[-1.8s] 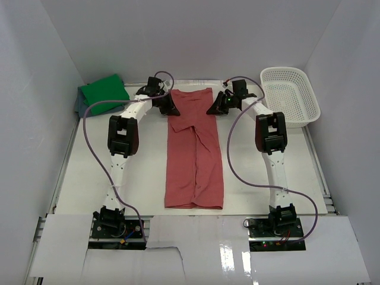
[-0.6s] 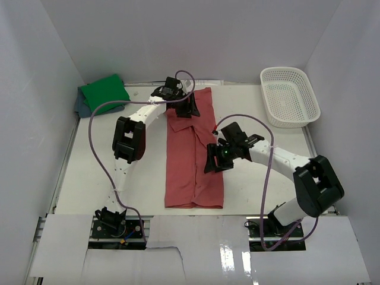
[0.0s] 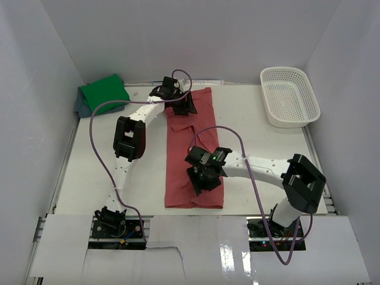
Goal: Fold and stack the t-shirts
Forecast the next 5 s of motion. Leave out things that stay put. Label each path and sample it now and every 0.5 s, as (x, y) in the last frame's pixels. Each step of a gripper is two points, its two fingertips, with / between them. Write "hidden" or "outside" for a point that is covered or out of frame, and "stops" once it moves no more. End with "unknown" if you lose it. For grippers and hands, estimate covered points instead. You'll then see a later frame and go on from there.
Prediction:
robot's left gripper: (189, 114)/(197, 113) (186, 115)/(195, 114) (186, 115)/(194, 114) (186, 115)/(194, 113) (186, 115)/(194, 113) (169, 101)/(180, 97) (146, 144)/(160, 138) (149, 170)/(162, 162) (151, 180)/(164, 171) (159, 194)/(171, 184) (160, 202)/(172, 193)
robot's right gripper: (197, 194)/(209, 189) (194, 192)/(203, 188) (197, 195)/(198, 195) (196, 203)/(196, 203) (189, 203)/(196, 200) (216, 188)/(224, 188) (217, 200)/(223, 201) (211, 201)/(218, 204) (216, 205)/(216, 205) (220, 203)/(220, 203) (221, 203)/(221, 203)

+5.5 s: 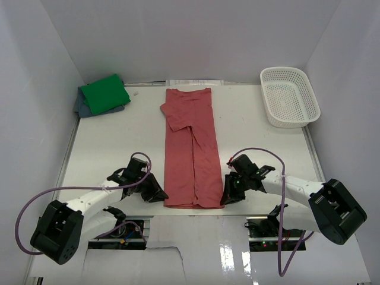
red t-shirt: (191, 150) (191, 150) (191, 148) (190, 143) (189, 134) (188, 126) (187, 124) stops
robot's left gripper: (165, 199)/(168, 197) (166, 199)/(166, 199) (168, 193)/(168, 193) (172, 180)/(172, 180) (165, 140)/(165, 140) (168, 128)/(168, 128) (166, 124)/(166, 124) (166, 124)/(166, 124) (166, 123)/(166, 123) (166, 125)/(166, 125) (164, 125)/(168, 120)
robot's right gripper: (221, 203)/(221, 203) (221, 203)/(221, 203) (217, 197)/(217, 197) (213, 178)/(213, 178) (212, 150)/(212, 150) (208, 130)/(208, 130) (207, 127)/(207, 127) (206, 126)/(206, 126) (205, 124)/(205, 124) (207, 127)/(207, 127) (206, 121)/(210, 123)

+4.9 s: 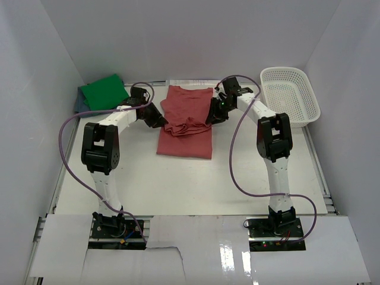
robot's left gripper: (165, 125)/(167, 122) (159, 111)/(164, 105) (166, 126)/(170, 123) (174, 151)/(178, 148) (179, 154)/(182, 152) (180, 154)/(182, 153) (180, 155)/(181, 154) (174, 151)/(183, 145) (154, 155)/(162, 147) (153, 160)/(161, 151) (153, 164)/(161, 154)
robot's right gripper: (206, 123)/(209, 124) (205, 111)/(209, 112) (196, 125)/(196, 125) (183, 139)/(183, 139) (182, 141)/(182, 141) (180, 132)/(180, 132) (187, 96)/(188, 97) (197, 115)/(205, 118) (210, 165)/(218, 172) (210, 161)/(216, 169) (201, 156)/(208, 164)

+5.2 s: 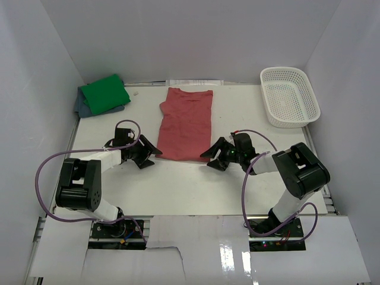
red t-shirt: (186, 125) (186, 125) (186, 126) (185, 126) (185, 126) (187, 131) (188, 135) (190, 139) (189, 136) (187, 133) (187, 130)
robot's left gripper: (153, 162)/(161, 153) (153, 161)/(160, 152) (152, 160)/(159, 151) (156, 155)/(158, 154) (160, 155)/(160, 155) (162, 177)/(162, 177) (164, 180)/(164, 180) (166, 147)/(166, 147) (156, 134)/(156, 134) (160, 117)/(160, 117) (163, 110)/(163, 110)
robot's right gripper: (201, 155)/(208, 163) (206, 157)/(208, 159) (204, 157)/(204, 157) (204, 157)/(204, 157) (205, 156)/(205, 156) (217, 183)/(217, 183) (220, 184)/(220, 184) (216, 155)/(216, 155) (215, 138)/(215, 138) (212, 124)/(212, 124) (214, 118)/(214, 118)

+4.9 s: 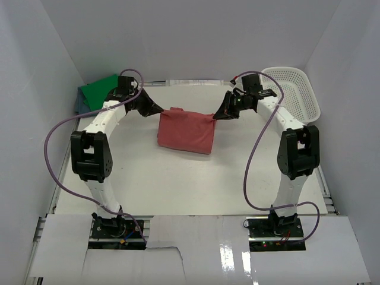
robot's left gripper: (162, 110)/(162, 110) (165, 106)/(165, 106) (167, 103)/(167, 103) (167, 106)/(169, 105) (164, 105)/(171, 98) (171, 92)/(171, 91) (182, 106)/(183, 104) (183, 109)/(185, 107) (181, 104)/(184, 102) (181, 102)/(183, 100) (184, 129)/(186, 127)
robot's right gripper: (214, 118)/(214, 118) (215, 114)/(215, 114) (216, 111)/(216, 111) (216, 114)/(216, 114) (217, 103)/(223, 108) (212, 106)/(212, 106) (201, 114)/(201, 114) (202, 116)/(202, 116) (202, 108)/(202, 108) (199, 112)/(199, 112) (189, 132)/(189, 132)

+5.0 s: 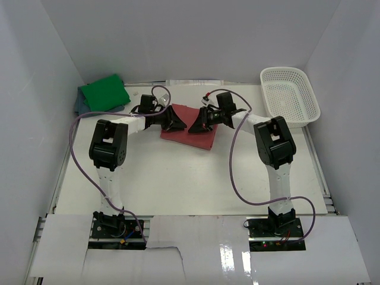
red t-shirt: (190, 127) (190, 128) (190, 128) (190, 128) (190, 128) (190, 128) (190, 128) (191, 128) (192, 127) (180, 119) (156, 101)
robot's left gripper: (184, 128)/(186, 126) (184, 133)/(186, 131) (182, 133)/(184, 131) (183, 134)/(185, 132) (175, 116)/(179, 110) (160, 113)/(168, 106) (159, 123)/(168, 117) (166, 125)/(175, 121) (177, 126)/(177, 126) (162, 113)/(162, 113) (142, 88)/(142, 88)
robot's right gripper: (189, 131)/(189, 131) (191, 142)/(191, 142) (191, 141)/(191, 141) (191, 129)/(191, 129) (199, 117)/(200, 118) (207, 116)/(213, 120) (210, 113)/(216, 117) (210, 116)/(216, 120) (211, 117)/(217, 121) (212, 119)/(219, 123) (213, 122)/(220, 125)

